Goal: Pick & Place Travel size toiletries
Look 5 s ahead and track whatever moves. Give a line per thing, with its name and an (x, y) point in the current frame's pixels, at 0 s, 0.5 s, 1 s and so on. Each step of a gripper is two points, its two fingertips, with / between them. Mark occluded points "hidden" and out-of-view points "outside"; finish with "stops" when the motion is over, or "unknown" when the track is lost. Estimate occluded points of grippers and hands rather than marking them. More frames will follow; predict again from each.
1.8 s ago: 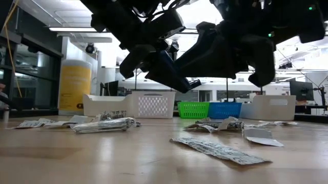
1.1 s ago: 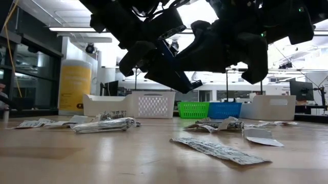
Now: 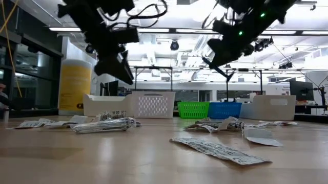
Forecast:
robot's left gripper: (132, 79)/(132, 84) (122, 75)/(122, 78) (118, 79)/(118, 81) (114, 78)/(114, 82) (112, 70)/(112, 73) (107, 78)/(107, 81) stops
robot's right gripper: (211, 68)/(212, 68) (215, 90)/(216, 90) (217, 96)/(222, 95) (228, 85)/(235, 87) (245, 85)/(252, 87) (232, 65)/(235, 71) (235, 96)/(233, 98) (232, 108)/(229, 110) (229, 119)/(227, 118) (234, 127)/(233, 124) (235, 127)/(235, 126)

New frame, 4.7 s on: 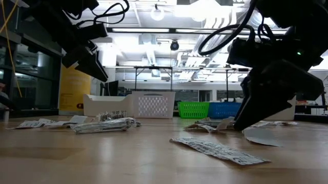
slim gray wrapped toiletry: (219, 124) (219, 123) (219, 124) (219, 124) (218, 124) (216, 112) (199, 85) (172, 53) (147, 28) (138, 31) (135, 34)
robot's left gripper: (107, 77)/(106, 80) (107, 77)/(106, 80) (108, 77)/(107, 79) (108, 77)/(107, 79) (107, 77)/(106, 80) (107, 78)/(106, 80) (124, 67)/(123, 67) (135, 39)/(131, 34) (139, 24)/(135, 15) (139, 23)/(135, 14) (137, 24)/(137, 23)
robot's right gripper: (235, 127)/(234, 125) (235, 127)/(235, 126) (234, 127)/(233, 126) (229, 124)/(229, 123) (233, 130)/(232, 128) (232, 128)/(231, 127) (206, 88)/(206, 88) (164, 44)/(164, 45) (153, 31)/(154, 32) (137, 35)/(138, 36) (137, 37)/(138, 37)

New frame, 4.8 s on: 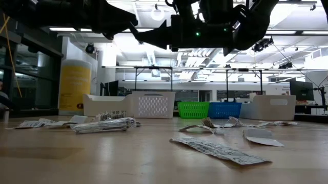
slim gray wrapped toiletry: (135, 33) (134, 34) (123, 57) (111, 79) (108, 88) hidden hidden hidden hidden hidden hidden
robot's left gripper: (138, 22)/(136, 17) (137, 26)/(137, 26) (126, 56)/(127, 57) (113, 78)/(114, 78) (109, 80)/(111, 80) (109, 79)/(112, 80) (120, 57)/(121, 56) (125, 42)/(125, 41) (125, 43)/(125, 42) (125, 44)/(125, 42) (124, 46)/(124, 44)
robot's right gripper: (137, 37)/(138, 37) (138, 39)/(141, 40) (151, 39)/(160, 45) (155, 38)/(165, 42) (155, 33)/(165, 38) (175, 30)/(186, 37) (248, 36)/(259, 61) outside outside outside outside

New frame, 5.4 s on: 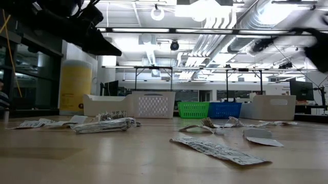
clear wrapped toiletry: hidden (213, 78) (165, 60) (140, 55) (140, 55) (139, 61) (123, 80) (113, 91) hidden hidden hidden
robot's left gripper: (121, 55)/(121, 53) (124, 56)/(123, 53) (140, 53)/(136, 44) (146, 51)/(142, 41) (144, 47)/(144, 45) (143, 56)/(143, 55) (122, 77)/(123, 77) (113, 91)/(120, 92) (118, 93)/(123, 92) (119, 85)/(120, 80) (120, 79)/(117, 71)
robot's right gripper: outside (211, 80)/(212, 81) (152, 55)/(153, 55) (139, 56)/(140, 57) (138, 55)/(139, 55) (148, 59)/(157, 63) (154, 49)/(165, 57) (154, 48)/(164, 56) (159, 49)/(169, 57) (166, 48)/(176, 57) (169, 45)/(178, 56)

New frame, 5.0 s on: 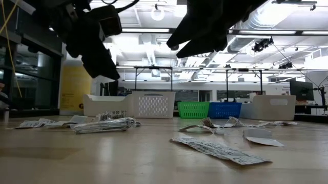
small dark wrapped toiletry: (121, 122) (121, 122) (120, 122) (120, 123) (119, 122) (117, 122) (116, 122) (117, 122) (115, 107) (112, 88) (112, 93)
printed white paper sachet: (105, 117) (104, 117) (99, 117) (95, 116) (91, 116) (88, 117) (85, 118) (78, 118) stops
robot's left gripper: (119, 78)/(115, 69) (124, 114)/(123, 109) (118, 123)/(118, 119) (127, 113)/(127, 108) (124, 107)/(125, 105) (119, 125)/(120, 125) (108, 128)/(107, 130) (105, 131)/(104, 131) (120, 99)/(119, 99) (117, 83)/(117, 84) (113, 93)/(113, 93)
robot's right gripper: (169, 46)/(178, 56) (171, 41)/(180, 54) (171, 39)/(180, 53) (171, 39)/(180, 54) (171, 40)/(180, 54) (171, 39)/(180, 54) (171, 40)/(180, 54) (171, 39)/(181, 54) (179, 29)/(186, 47) (181, 26)/(190, 43) (181, 25)/(189, 42)

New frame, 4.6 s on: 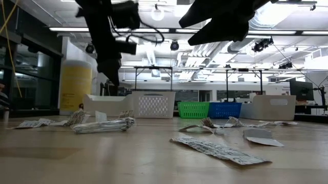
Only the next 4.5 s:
small dark wrapped toiletry: (112, 84) (112, 95) hidden hidden hidden hidden hidden hidden hidden hidden
robot's left gripper: (117, 85)/(117, 85) (113, 96)/(113, 96) (111, 98)/(112, 100) (113, 84)/(115, 86) (120, 72)/(121, 72) (110, 55)/(105, 50) (115, 87)/(109, 87) (123, 115)/(121, 120) (108, 134)/(105, 140) (97, 142)/(95, 144)
robot's right gripper: (181, 26)/(190, 43) (180, 26)/(189, 43) (179, 25)/(189, 43) (178, 26)/(188, 44) (181, 34)/(191, 50) (184, 32)/(193, 49) (185, 32)/(194, 49) (189, 30)/(196, 48) stops

